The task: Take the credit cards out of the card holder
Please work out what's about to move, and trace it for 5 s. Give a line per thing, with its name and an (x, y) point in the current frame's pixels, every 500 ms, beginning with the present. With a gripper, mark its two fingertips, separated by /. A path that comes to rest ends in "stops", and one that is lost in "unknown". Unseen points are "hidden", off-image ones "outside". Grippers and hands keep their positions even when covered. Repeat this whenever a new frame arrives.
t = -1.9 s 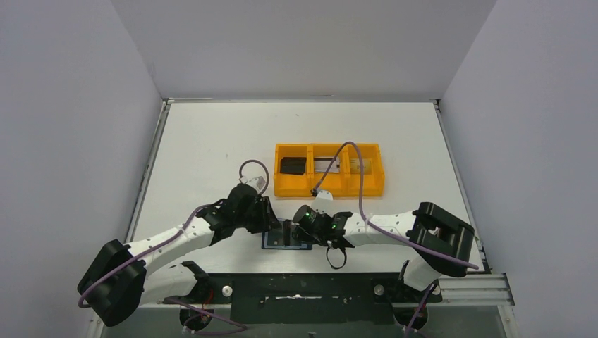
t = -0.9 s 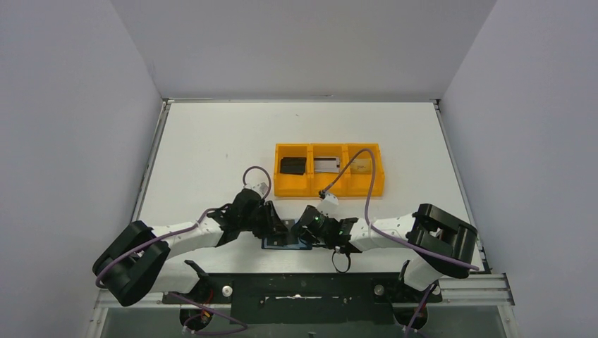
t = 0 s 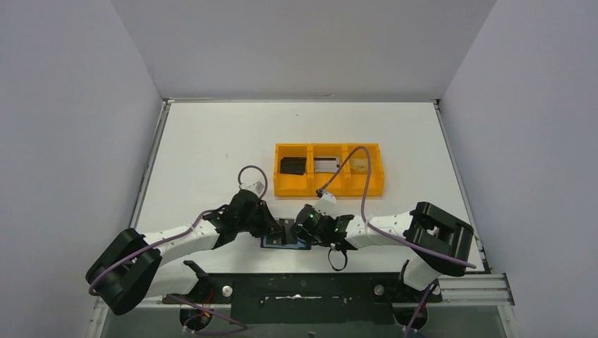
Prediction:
blue card holder: (286, 233) (290, 233) (295, 232) stops
black credit card: (286, 232) (285, 232) (285, 228) (281, 226) (282, 219) (284, 212) (285, 205) (288, 204) (288, 204) (289, 204) (298, 204)
black credit card: (275, 232) (278, 232) (284, 230) stops
robot's left gripper: (282, 229)/(282, 229) (279, 229)/(279, 229) (279, 225)/(279, 225) (277, 224)/(277, 224) (275, 216)/(275, 216) (272, 202)/(272, 202) (278, 201)/(278, 201) (281, 203)/(281, 203) (280, 203)/(280, 203) (276, 203)/(281, 203) (251, 196)/(269, 196)
robot's right gripper: (290, 232)/(293, 233) (299, 233)/(302, 234) (301, 229)/(306, 230) (297, 231)/(301, 231) (296, 220)/(306, 221) (301, 211)/(319, 216) (289, 206)/(296, 206) (290, 204)/(291, 204) (290, 204)/(290, 204) (292, 204)/(292, 204) (299, 204)/(299, 204)

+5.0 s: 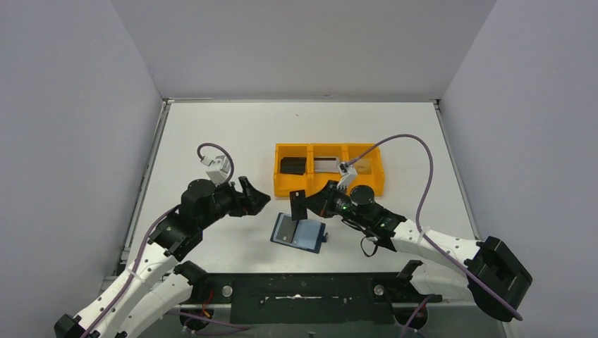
black credit card: (298, 204) (298, 186) hidden hidden hidden hidden hidden hidden (293, 165) stops
robot's left gripper: (252, 196)/(269, 196) (215, 185)/(241, 181) (210, 190)/(236, 185) (204, 188)/(230, 182) (198, 187)/(225, 180) (196, 186)/(222, 179) (196, 186)/(222, 179) (198, 186)/(225, 180) (200, 187)/(226, 181) (203, 188)/(229, 182) (206, 189)/(232, 184)
robot's right gripper: (299, 204)/(299, 204) (296, 185)/(296, 185) (283, 170)/(283, 170) (282, 163)/(282, 163) (284, 163)/(284, 163) (286, 161)/(286, 161) (287, 161)/(287, 159) (288, 169)/(288, 166) (284, 157)/(287, 150) (289, 186)/(298, 184) (280, 219)/(304, 220)

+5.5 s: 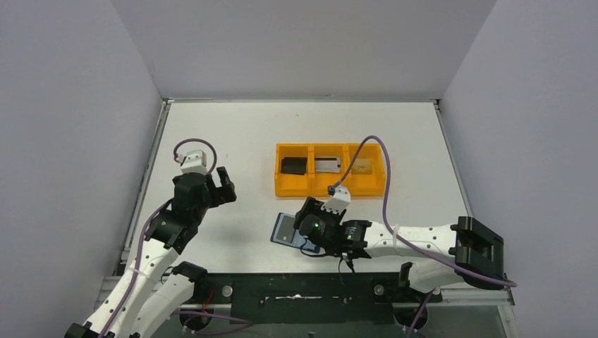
robot's left gripper: (206, 189)/(232, 184) (207, 190)/(233, 184) (207, 190)/(233, 184) (209, 190)/(235, 185) (219, 193)/(243, 190) (250, 206)/(261, 205) (277, 224)/(282, 224) (273, 232)/(279, 232) (272, 233)/(276, 232) stops
robot's right gripper: (295, 217)/(312, 223) (285, 224)/(295, 227) (287, 226)/(294, 229) (287, 227)/(289, 227) stops

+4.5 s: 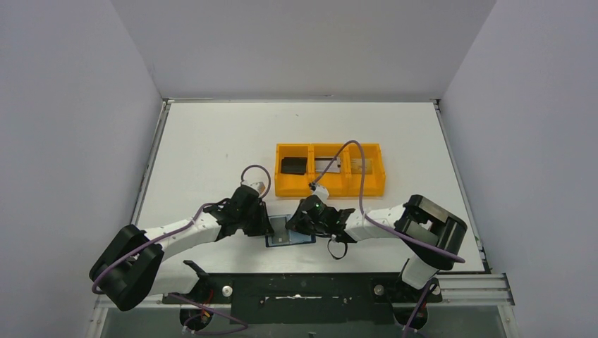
robot's left gripper: (272, 233)/(274, 232) (273, 233)/(273, 232) (272, 233)/(272, 233) (271, 234)/(271, 234) (270, 233)/(270, 233) (270, 233)/(270, 233) (269, 233)/(269, 233) (269, 233)/(269, 233) (269, 233)/(269, 233) (267, 233)/(269, 232) (269, 219)/(281, 217)

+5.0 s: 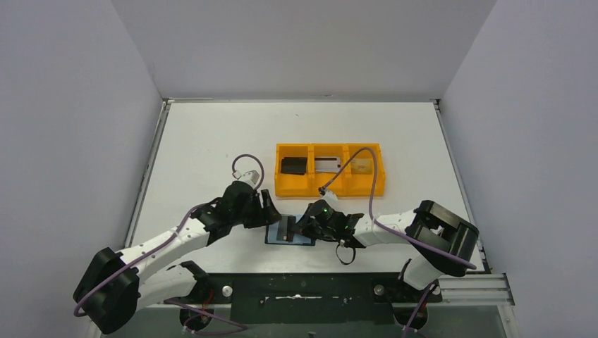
robot's left gripper: (268, 219)/(281, 217) (277, 233)/(285, 232) (277, 233)/(283, 232) (277, 233)/(282, 232) (277, 234)/(281, 233) (274, 234)/(278, 233) (281, 226)/(284, 226) (281, 233)/(282, 232) stops

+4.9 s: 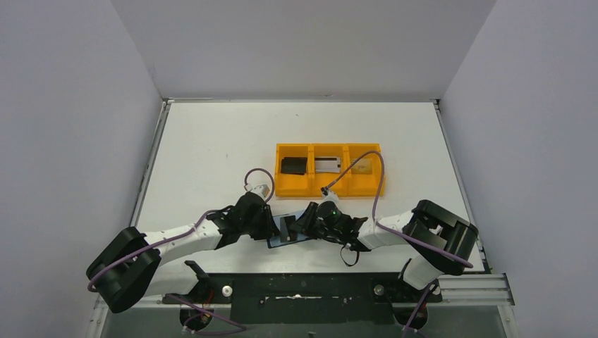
black credit card: (289, 229) (292, 223) (305, 216) (306, 213) hidden hidden hidden hidden hidden hidden hidden
robot's left gripper: (279, 234)/(280, 234) (275, 233)/(276, 233) (258, 218)/(269, 217) (225, 194)/(250, 191) (219, 192)/(245, 191) (212, 190)/(238, 187) stops
robot's right gripper: (288, 229)/(290, 230) (292, 224)/(292, 224) (304, 217)/(304, 217) (305, 214)/(305, 214) (295, 186)/(295, 186) (290, 172)/(290, 172) (291, 171)/(291, 171) (288, 169)/(288, 169) (288, 163)/(288, 163) (290, 159)/(291, 159) (291, 165)/(291, 160)

